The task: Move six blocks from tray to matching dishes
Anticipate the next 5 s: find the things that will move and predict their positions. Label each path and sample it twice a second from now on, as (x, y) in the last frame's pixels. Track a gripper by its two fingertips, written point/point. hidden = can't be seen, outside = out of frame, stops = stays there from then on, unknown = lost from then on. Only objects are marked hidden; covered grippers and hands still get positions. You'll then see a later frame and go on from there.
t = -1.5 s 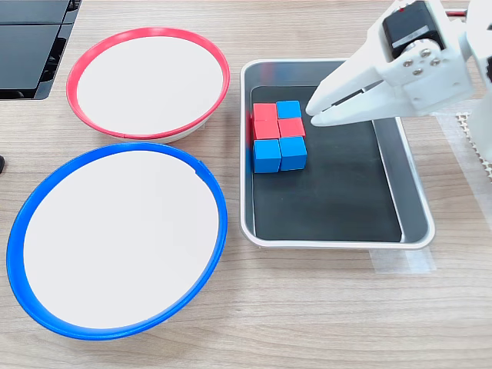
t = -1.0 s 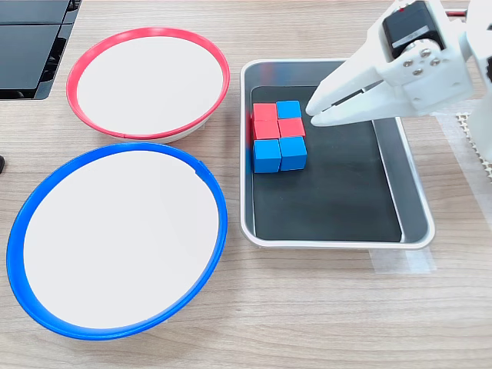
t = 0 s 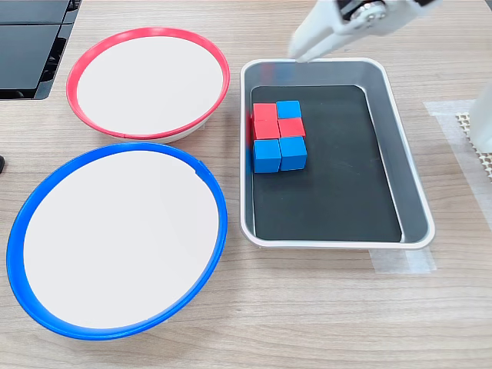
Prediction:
red block: (264, 116) (272, 135) (279, 154) (281, 158) (281, 158) (281, 158) (281, 158) (281, 158) (281, 158) (281, 158) (248, 89)
red block: (266, 134) (274, 153) (283, 173) (284, 177) (284, 177) (284, 177) (284, 177) (284, 177) (284, 177) (284, 177) (291, 177)
red block: (291, 131) (305, 146) (318, 161) (321, 165) (321, 166) (324, 170) (327, 173) stops
blue block: (288, 113) (300, 128) (311, 142) (314, 145) (322, 146) (294, 127) (237, 134) (102, 261) stops
blue block: (293, 153) (306, 170) (319, 188) (321, 191) (322, 193) (324, 196) stops
blue block: (267, 156) (276, 177) (285, 198) (287, 202) stops
gripper: (290, 62)/(290, 62) (266, 98)/(265, 98) (286, 134)/(286, 134) (302, 108)/(290, 117) (311, 127)/(299, 140) (322, 140)/(314, 152) (200, 129)/(198, 130) (137, 216)/(114, 229) (295, 119)/(274, 129) (293, 156)/(272, 167) (278, 109)/(276, 109)

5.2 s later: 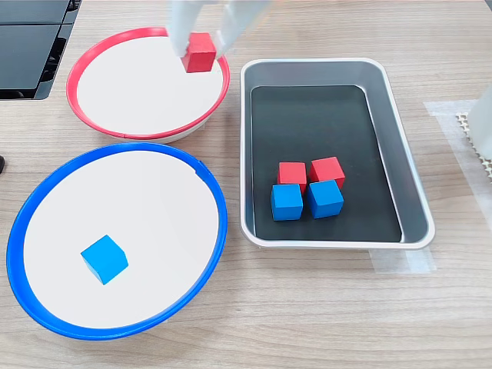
red block: (198, 52) (174, 81) (149, 111) (149, 111) (149, 111) (149, 111) (146, 108) (137, 102) stops
red block: (292, 177) (292, 177) (292, 177) (288, 176) (285, 176) (285, 176) (285, 176) (285, 176) (248, 134) (211, 91) (175, 85)
red block: (327, 173) (327, 173) (327, 173) (332, 172) (341, 168) (278, 124) (172, 77) (169, 103) (169, 103) (169, 103) (165, 99)
gripper: (208, 66)/(205, 66) (202, 92)/(178, 97) (345, 126)/(331, 137) (341, 150)/(324, 165) (348, 161)/(334, 174) (306, 120)/(305, 121) (173, 84)/(146, 84) (300, 140)/(287, 144) (310, 178)/(284, 183) (293, 141)/(291, 142) (191, 97)/(167, 95)

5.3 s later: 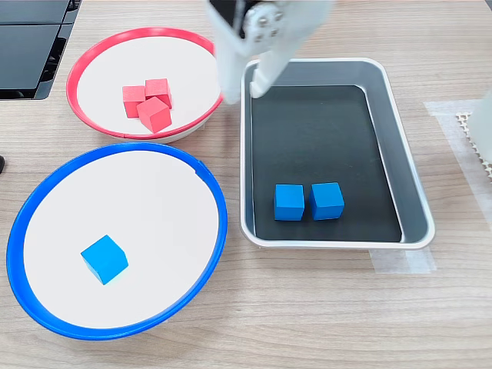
blue block: (105, 259) (105, 259) (105, 259) (105, 259) (105, 259) (105, 259) (96, 264) (96, 264) (96, 264) (96, 264) (88, 263)
blue block: (327, 201) (327, 201) (327, 201) (327, 180) (328, 159) (176, 234) (131, 248) (131, 248) (131, 248) (131, 248) (123, 248)
blue block: (289, 202) (289, 202) (289, 202) (289, 202) (289, 202) (289, 202) (289, 202) (289, 202) (302, 201) (167, 184) (155, 224)
gripper: (252, 103)/(242, 107) (352, 158)/(340, 172) (341, 178)/(330, 202) (336, 175)/(332, 190) (339, 146)/(339, 148) (195, 211)/(180, 217) (274, 148)/(268, 150) (318, 173)/(286, 179) (315, 195)/(305, 197) (182, 179)/(174, 180) (156, 120)/(154, 120)

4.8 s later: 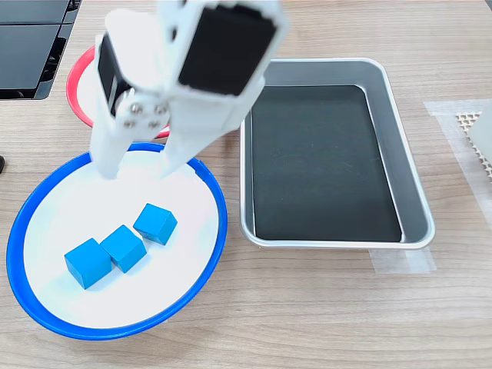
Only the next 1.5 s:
gripper: (150, 198)/(119, 201) (251, 101)/(251, 101) (295, 124)/(295, 124) (296, 125)/(296, 125)

